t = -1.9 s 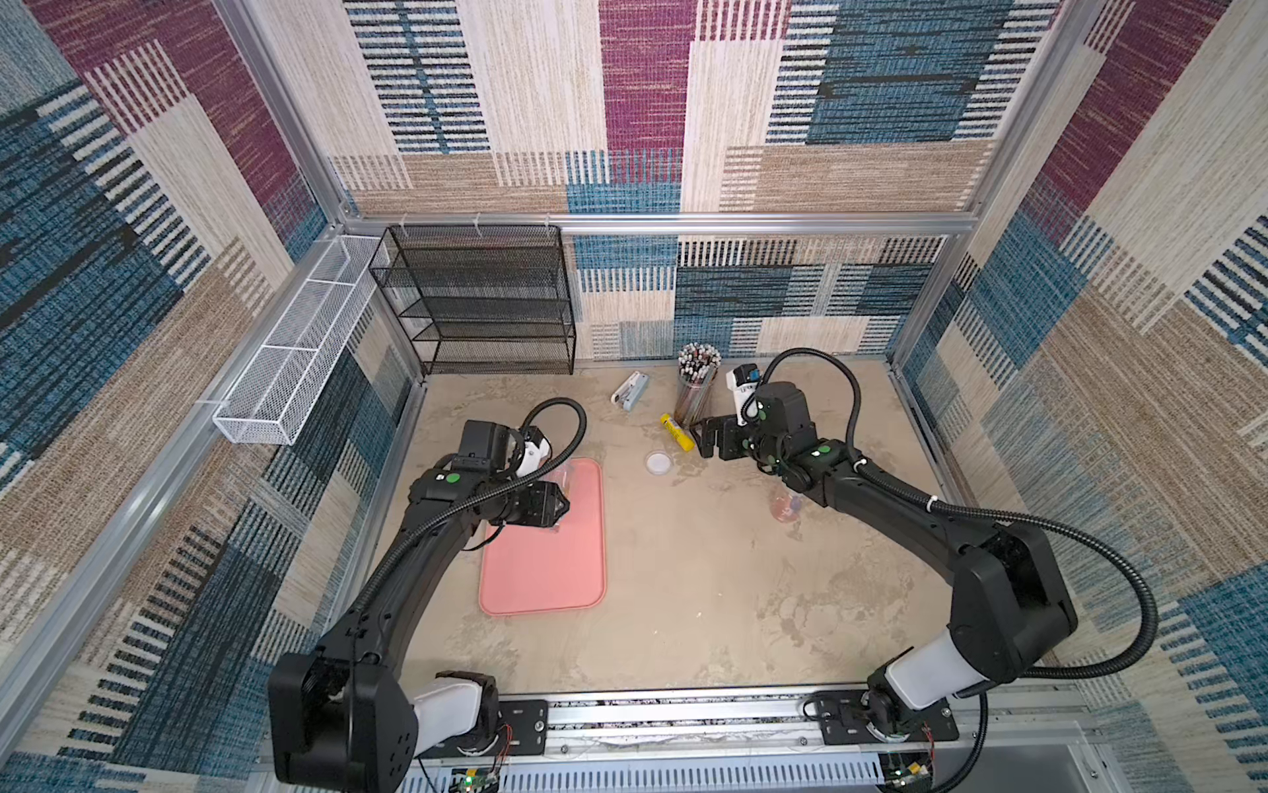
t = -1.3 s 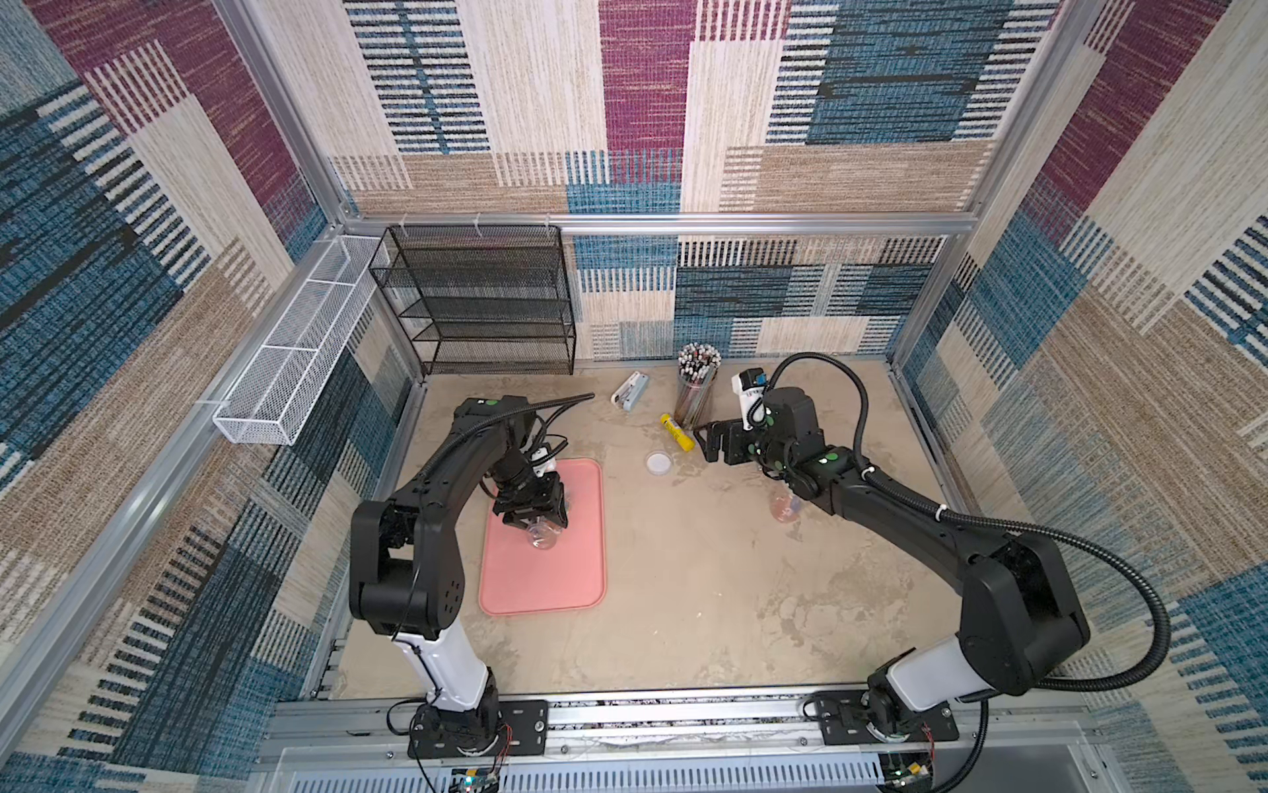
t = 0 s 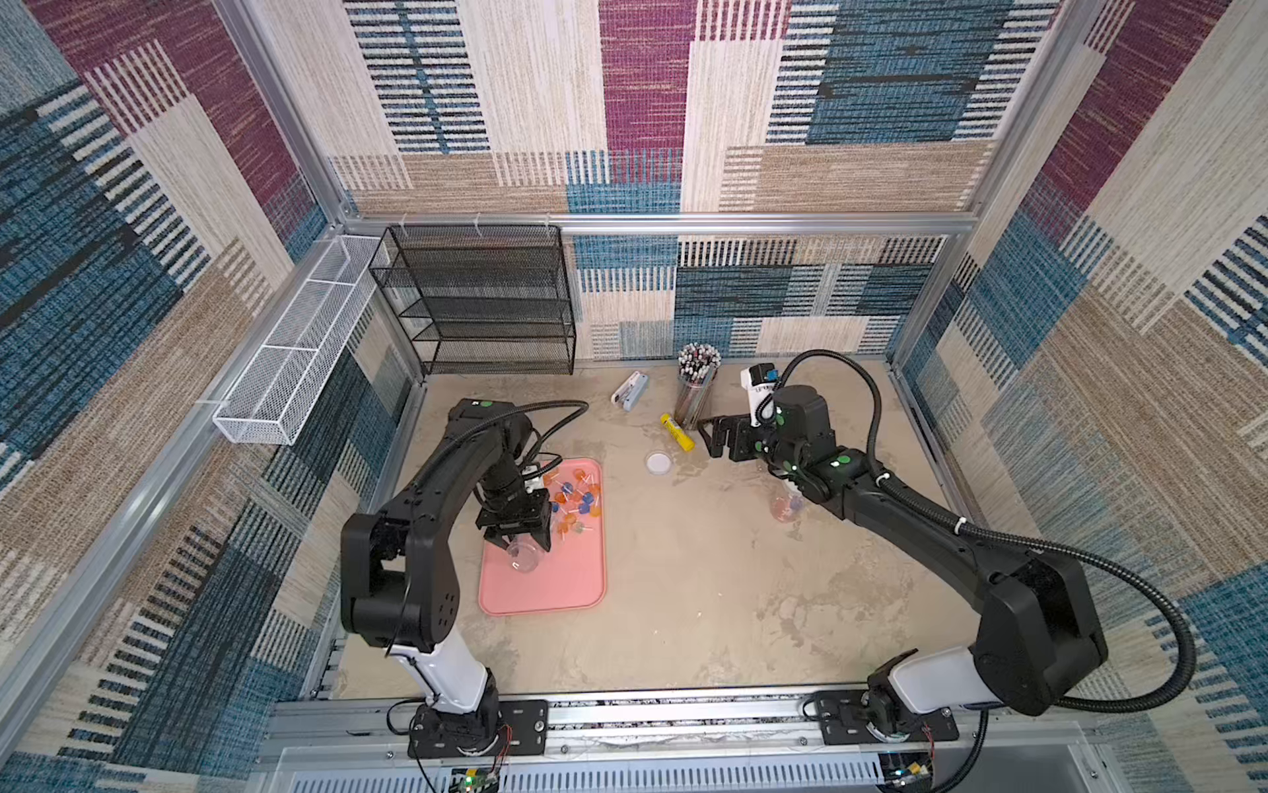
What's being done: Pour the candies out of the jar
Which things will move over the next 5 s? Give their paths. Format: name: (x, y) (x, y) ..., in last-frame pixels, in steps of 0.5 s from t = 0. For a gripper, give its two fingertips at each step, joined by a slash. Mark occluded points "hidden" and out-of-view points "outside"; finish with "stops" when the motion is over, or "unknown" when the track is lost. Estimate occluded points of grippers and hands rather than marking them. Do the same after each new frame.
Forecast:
clear lidless jar: (521, 549) (529, 540) (535, 533) (534, 529) (558, 475) (599, 410) (627, 421) (645, 433) (656, 438) (652, 433) (630, 414)
robot's left gripper: (519, 553)/(547, 550) (531, 542)/(559, 540) (524, 537)/(552, 539) (527, 536)/(555, 540) (536, 494)/(564, 497) (593, 428)/(615, 433) (611, 427)/(629, 440) (636, 441)/(651, 456) (641, 448)/(656, 465) (626, 434)/(657, 465) (550, 423)/(590, 429)
robot's right gripper: (698, 424)/(741, 420) (704, 427)/(747, 423) (705, 425)/(749, 422) (707, 427)/(750, 423) (701, 420)/(743, 415) (688, 398)/(718, 393) (661, 398)/(682, 398) (655, 411)/(669, 412) (650, 426)/(661, 427) (652, 414)/(663, 415) (613, 398)/(633, 392)

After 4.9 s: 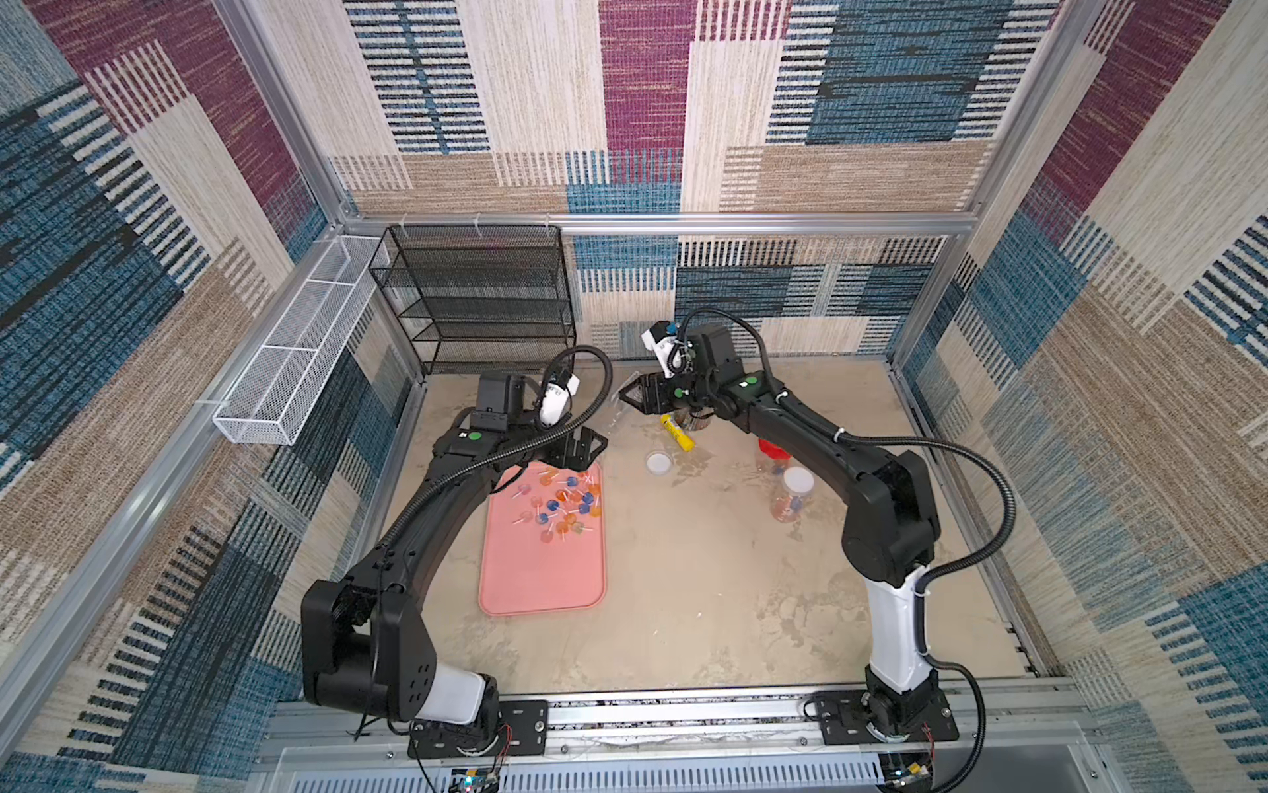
candy jar with white lid: (790, 494) (790, 494) (790, 494) (790, 494) (790, 494) (790, 494) (788, 493) (785, 492) (735, 462) (699, 454) (693, 456)
robot's left gripper: (564, 430)/(605, 443) (510, 419)/(546, 410) (507, 418)/(541, 407) (510, 415)/(547, 405) (580, 432)/(616, 430) (616, 454)/(654, 462) (614, 455)/(652, 465) (614, 455)/(653, 466) (621, 449)/(656, 462) (651, 450)/(679, 471) (675, 454)/(700, 483)
robot's right gripper: (621, 394)/(640, 390) (621, 404)/(645, 396) (624, 413)/(648, 404) (621, 396)/(662, 386) (739, 437)/(788, 442) (775, 467)/(824, 478) (778, 474)/(814, 482) (783, 469)/(810, 476) (736, 435)/(759, 438) (706, 429)/(719, 430) (702, 441)/(711, 442)

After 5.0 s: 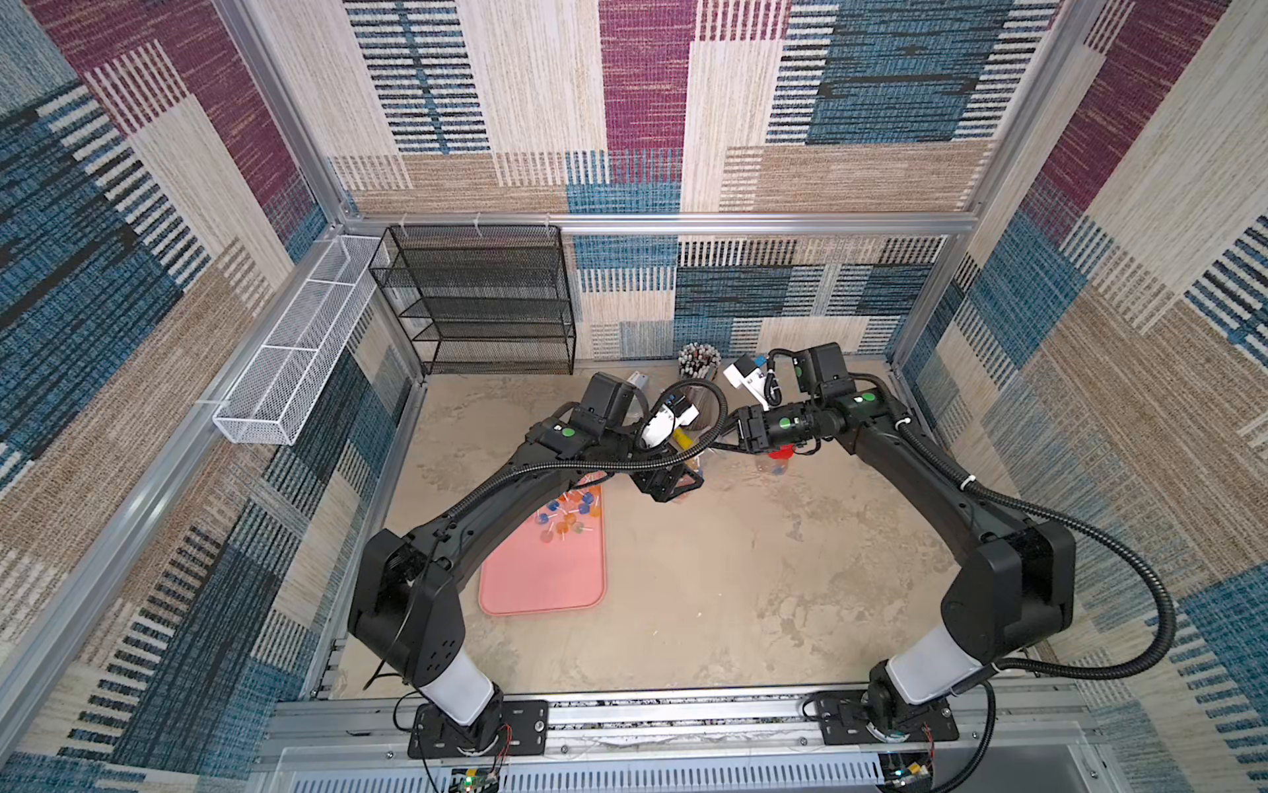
candy jar with white lid: (693, 456) (693, 456) (691, 454) (691, 454) (690, 449) (687, 441) (684, 435) (682, 433) (681, 431) (679, 424) (677, 413)
robot's left gripper: (675, 454)/(700, 483) (676, 457)/(700, 486) (680, 462)/(698, 484) (679, 464)/(695, 484) (679, 463)/(695, 483) (668, 457)/(686, 477) (661, 451)/(681, 469) (659, 451)/(680, 468) (657, 450)/(678, 466) (657, 448)/(678, 464) (674, 424)/(690, 441)
robot's right gripper: (702, 441)/(711, 442) (701, 439)/(710, 441) (701, 438)/(710, 439) (701, 437)/(709, 438) (700, 434)/(709, 436) (700, 405)/(716, 411) (691, 404)/(715, 414) (678, 405)/(700, 414) (675, 407)/(696, 415) (676, 408)/(692, 414) (685, 383)/(696, 380)

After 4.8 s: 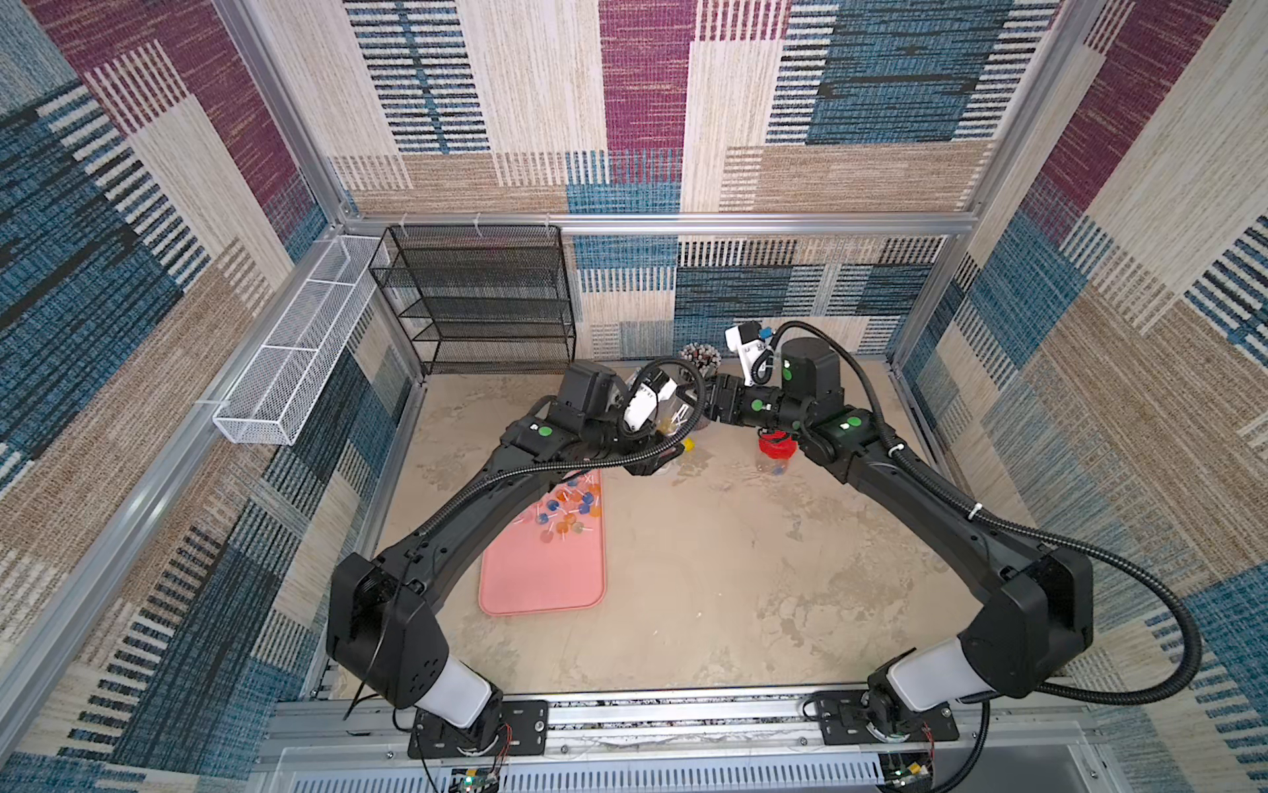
robot's left gripper: (661, 432)/(682, 449) (684, 434)/(694, 451) (666, 428)/(683, 445) (651, 422)/(674, 440) (653, 423)/(676, 442) (662, 415)/(680, 434) (683, 428)/(691, 448) (671, 422)/(685, 441) (658, 414)/(680, 434) (659, 414)/(681, 436) (666, 405)/(685, 427)
robot's right gripper: (677, 392)/(693, 395) (698, 396)/(703, 387) (695, 367)/(710, 368) (674, 377)/(697, 385) (670, 378)/(688, 384) (683, 372)/(695, 372) (700, 392)/(702, 380) (705, 354)/(722, 353) (683, 362)/(708, 371) (679, 369)/(696, 378) (683, 361)/(697, 364)

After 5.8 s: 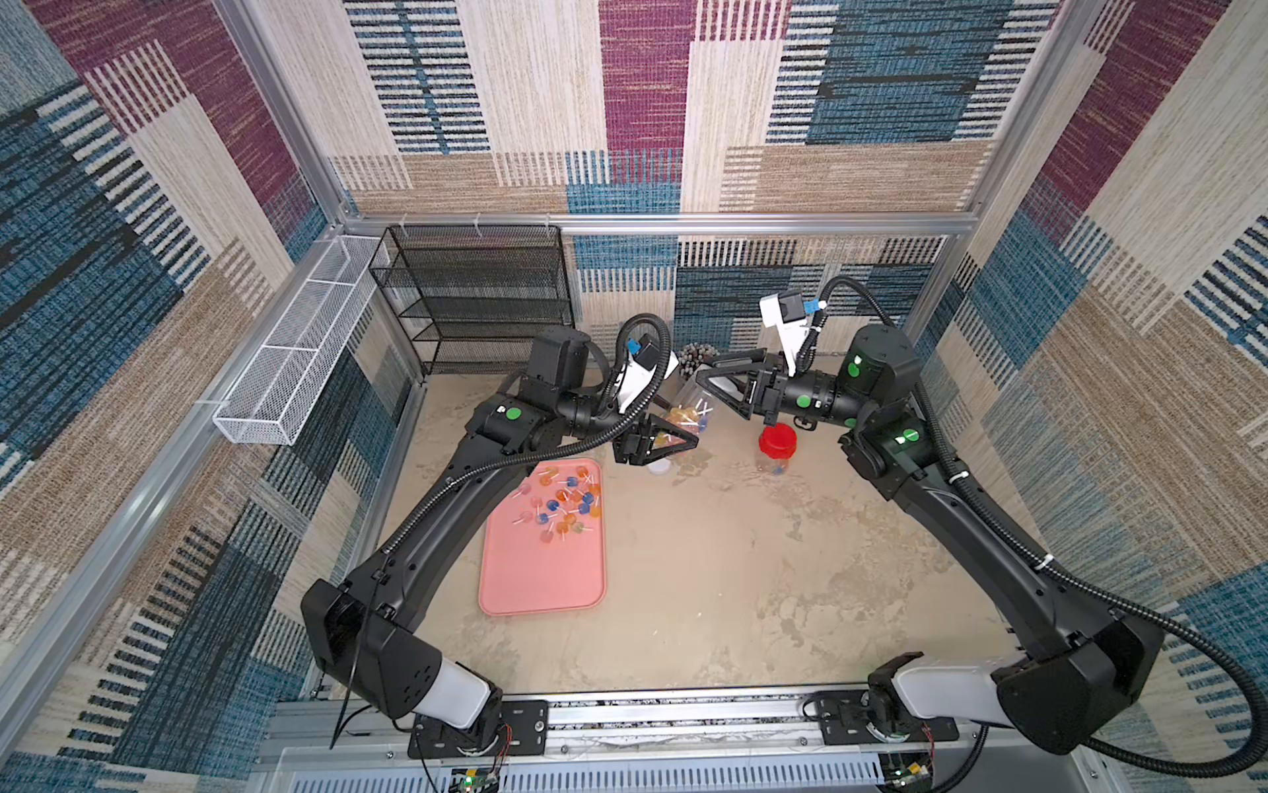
candy jar with white lid: (691, 406) (691, 400) (677, 396) (673, 395) (678, 394) (688, 386) (692, 393) (680, 388) (669, 387) (669, 387) (680, 386)
robot's left gripper: (688, 420)/(697, 442) (675, 416)/(689, 437) (651, 401)/(674, 420) (655, 403)/(678, 423) (657, 397)/(680, 418) (689, 401)/(697, 425) (689, 410)/(697, 433) (672, 399)/(688, 420) (657, 394)/(678, 414) (658, 394)/(679, 415) (682, 392)/(691, 415)
robot's right gripper: (696, 377)/(703, 366) (703, 343)/(724, 339) (682, 355)/(706, 365) (674, 358)/(695, 368) (676, 354)/(690, 360) (699, 360)/(703, 349) (698, 361)/(706, 345) (701, 336)/(725, 333) (677, 351)/(702, 355) (674, 350)/(689, 353) (693, 353)/(701, 343)

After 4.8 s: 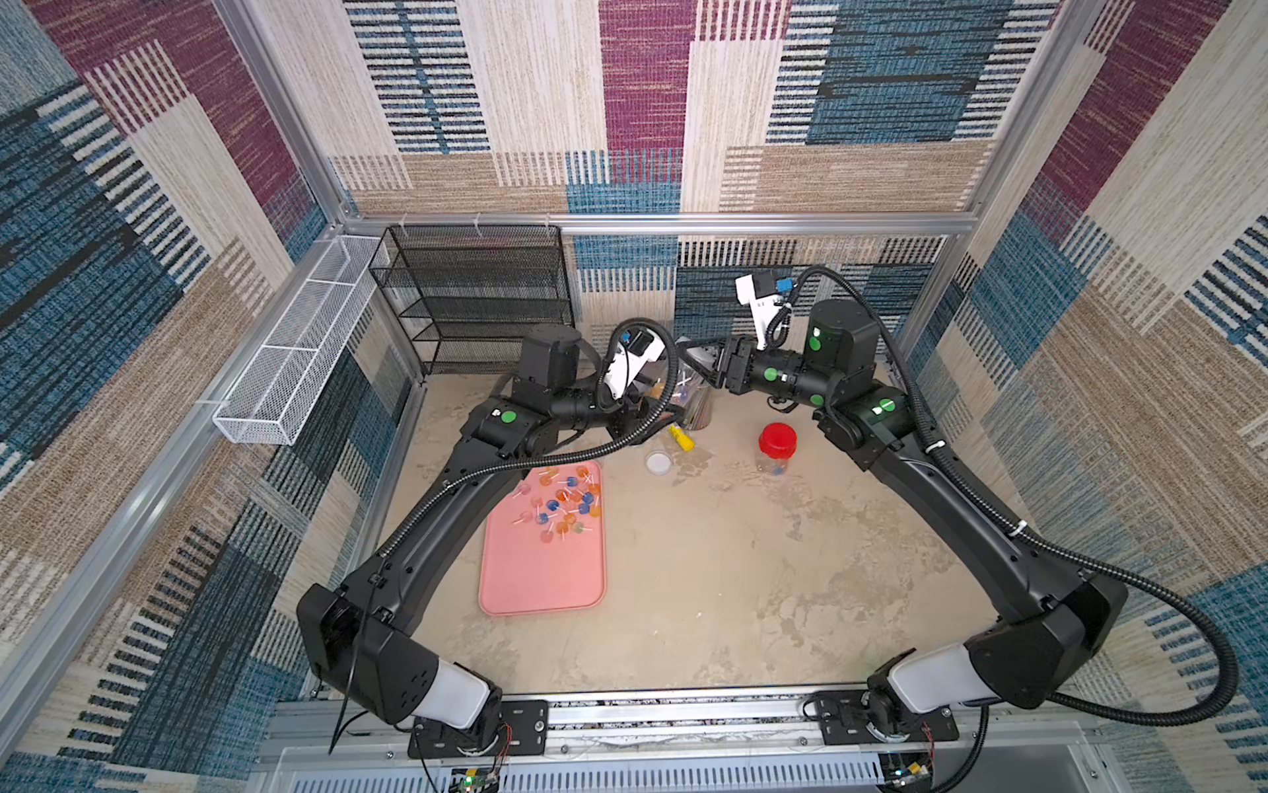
robot's left gripper: (666, 390)/(683, 412) (689, 402)/(692, 425) (689, 403)/(693, 425) (688, 398)/(693, 421) (669, 391)/(684, 412) (664, 389)/(683, 410) (662, 388)/(681, 409) (661, 388)/(680, 409) (663, 390)/(681, 412) (672, 393)/(686, 416) (685, 402)/(691, 423)
robot's right gripper: (678, 348)/(692, 347) (702, 367)/(704, 352) (700, 368)/(703, 349) (704, 362)/(715, 334) (699, 334)/(721, 325) (675, 343)/(699, 343) (675, 342)/(697, 344) (677, 342)/(695, 344) (682, 342)/(699, 342) (692, 350)/(704, 343) (702, 360)/(704, 344)

